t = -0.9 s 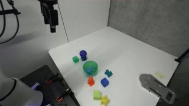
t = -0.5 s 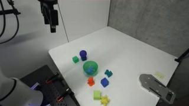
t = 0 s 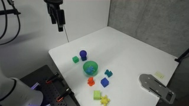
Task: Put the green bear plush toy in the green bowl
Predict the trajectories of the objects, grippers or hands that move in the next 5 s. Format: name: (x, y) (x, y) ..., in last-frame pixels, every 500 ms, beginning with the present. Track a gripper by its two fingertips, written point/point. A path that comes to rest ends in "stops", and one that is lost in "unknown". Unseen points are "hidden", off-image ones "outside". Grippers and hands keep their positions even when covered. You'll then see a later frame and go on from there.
gripper: (60, 32)/(54, 25) (72, 38)/(66, 31) (84, 46)/(78, 39) (93, 51)/(86, 45) (100, 55)/(92, 50) (107, 61)/(99, 56) (110, 66)/(103, 62) (112, 72)/(105, 67) (112, 75)/(105, 70) (112, 76)/(107, 72) (111, 73)/(108, 71)

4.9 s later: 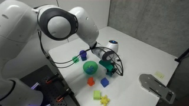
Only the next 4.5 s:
dark green bear plush toy: (110, 73) (110, 64) (105, 60) (96, 60) (90, 64) (90, 66) stops
gripper: (111, 74)/(108, 72) (112, 65)/(110, 64) (107, 58)/(104, 57) (97, 62)/(95, 61) (91, 65)/(89, 64) (92, 65)/(88, 63) (95, 60)/(89, 56) (94, 54)/(88, 50) (93, 47)/(86, 43) (87, 40)/(81, 34)

